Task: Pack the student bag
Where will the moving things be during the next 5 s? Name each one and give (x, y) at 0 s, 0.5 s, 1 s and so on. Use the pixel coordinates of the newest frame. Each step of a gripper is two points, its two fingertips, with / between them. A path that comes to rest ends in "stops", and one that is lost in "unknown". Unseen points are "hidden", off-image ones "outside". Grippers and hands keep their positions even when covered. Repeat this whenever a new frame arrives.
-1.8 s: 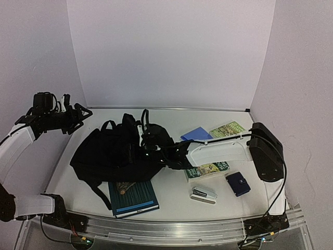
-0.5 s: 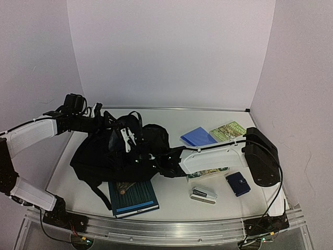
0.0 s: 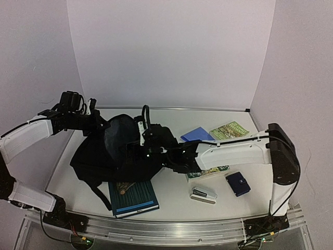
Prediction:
black backpack: (120, 153) (120, 153) (122, 149) (126, 145) (126, 147) (126, 146) (126, 146) (126, 146) (128, 145) stops
robot's left gripper: (109, 126)/(110, 125) (107, 130)/(107, 130) (102, 128)/(103, 128) (85, 121)/(85, 121) (87, 136)/(88, 135) (83, 136)/(91, 125) (89, 145)/(97, 133) (101, 185)/(111, 174) (111, 192)/(121, 183) (114, 195)/(123, 186) (115, 200)/(123, 194)
robot's right gripper: (121, 148)/(139, 144) (163, 131)/(182, 134) (168, 139)/(169, 139) (180, 132)/(180, 132) (180, 135)/(183, 136) (175, 128)/(191, 132) (169, 145)/(184, 149) (153, 180)/(168, 183) (148, 189)/(161, 194) (146, 188)/(156, 194) (145, 187)/(155, 194)

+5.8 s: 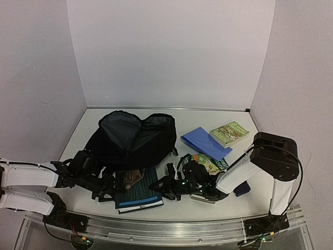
dark teal Humor hardcover book: (136, 184) (163, 166) (191, 149) (182, 150) (161, 164) (151, 171) (150, 167) (147, 141) (148, 117) stops
robot's left gripper: (117, 198)/(125, 191) (117, 190)/(127, 182) (116, 163)/(127, 157) (127, 143)/(137, 139) (127, 141)/(136, 142) (133, 147)/(134, 146) (131, 146)/(131, 145) (125, 127)/(125, 126) (123, 110)/(123, 109) (121, 112)/(121, 111) (122, 115)/(122, 109)
robot's right gripper: (150, 188)/(154, 191) (171, 188)/(176, 191) (207, 165)/(212, 169) (199, 160)/(205, 161) (185, 171)/(189, 170) (178, 176)/(181, 174) (171, 156)/(185, 151) (184, 127)/(196, 134) (186, 128)/(192, 137) (177, 125)/(178, 133) (177, 122)/(177, 125)

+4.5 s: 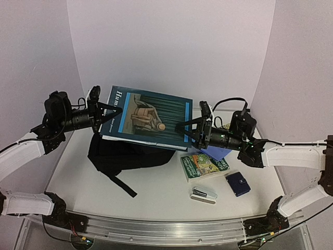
black backpack: (130, 144) (130, 144) (130, 144) (130, 144) (130, 144) (130, 144) (130, 142) (128, 143) (125, 144) stops
dark teal Humor hardcover book: (147, 118) (149, 117) (152, 116) (167, 115) (176, 117) (173, 119) (170, 124) (164, 128) (154, 131) (142, 134) (126, 136)
robot's left gripper: (121, 112)/(121, 110) (122, 114)/(122, 109) (113, 126)/(121, 113) (105, 129)/(119, 118) (110, 129)/(120, 116) (116, 124)/(126, 112) (121, 119)/(122, 119) (121, 105)/(121, 104) (122, 103)/(122, 103) (125, 101)/(125, 101) (130, 101)/(130, 101)
robot's right gripper: (177, 126)/(179, 134) (177, 122)/(177, 126) (178, 120)/(179, 123) (186, 118)/(189, 121) (190, 119)/(193, 121) (187, 119)/(190, 121) (185, 123)/(188, 125) (183, 128)/(185, 130) (174, 127)/(177, 130) (157, 131)/(159, 134) (139, 136)/(141, 138)

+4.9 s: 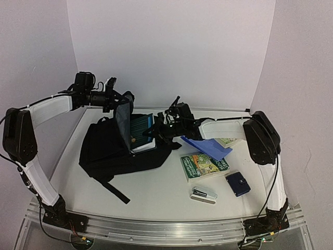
dark teal Humor hardcover book: (130, 136) (116, 137) (118, 142) (119, 144) (119, 144) (114, 144) stops
robot's left gripper: (129, 101)/(129, 101) (132, 102)/(132, 102) (129, 108)/(129, 108) (126, 110)/(126, 110) (125, 111)/(126, 111) (123, 113)/(123, 113) (105, 130)/(105, 130) (91, 147)/(98, 138) (78, 136)/(90, 122) (75, 137)/(88, 123) (73, 135)/(86, 122)
robot's right gripper: (144, 135)/(146, 137) (129, 137)/(132, 140) (131, 141)/(141, 147) (141, 132)/(154, 137) (138, 140)/(148, 144) (129, 139)/(138, 142) (135, 128)/(149, 133) (194, 117)/(208, 126) (228, 134)/(237, 146) (227, 138)/(233, 150) (227, 135)/(231, 146)

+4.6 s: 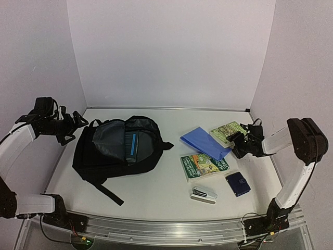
light green paperback book: (229, 134) (227, 133) (226, 131) (224, 130) (224, 130) (225, 130) (222, 128) (220, 125) stops
robot's left gripper: (75, 137)/(87, 123) (72, 135)/(85, 121) (71, 134)/(85, 121) (70, 133)/(84, 120) (71, 131)/(84, 118) (71, 131)/(84, 118) (70, 131)/(83, 118) (70, 132)/(84, 120) (71, 132)/(84, 120) (74, 134)/(85, 123) (106, 148)/(119, 139)
robot's right gripper: (228, 138)/(233, 149) (228, 135)/(232, 145) (228, 134)/(231, 143) (230, 133)/(230, 133) (231, 131)/(233, 136) (227, 133)/(230, 143) (224, 131)/(225, 138) (223, 133)/(223, 133) (225, 136)/(225, 136) (234, 127)/(241, 137) (226, 155)/(235, 164)

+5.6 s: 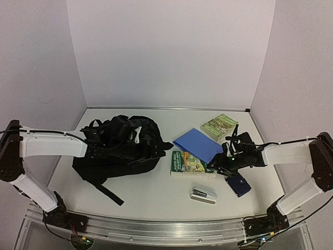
dark green 104-Storey Treehouse book: (194, 164) (194, 164) (194, 164) (194, 163) (200, 164) (203, 147) (202, 131) (200, 123) (198, 117) (193, 121) (190, 126)
robot's left gripper: (150, 160)/(165, 154) (166, 170)/(179, 167) (170, 174)/(179, 173) (172, 175)/(177, 174) (164, 171)/(176, 169) (159, 144)/(173, 137) (164, 138)/(176, 131) (168, 131)/(178, 124) (173, 124)/(179, 118) (170, 126)/(171, 125) (166, 129)/(167, 127)
robot's right gripper: (208, 166)/(218, 172) (207, 167)/(216, 174) (207, 167)/(214, 174) (208, 169)/(211, 173) (215, 166)/(217, 169) (222, 148)/(223, 151) (224, 126)/(224, 129) (224, 119)/(223, 122) (224, 114)/(223, 117) (217, 115)/(216, 129) (207, 114)/(206, 124)

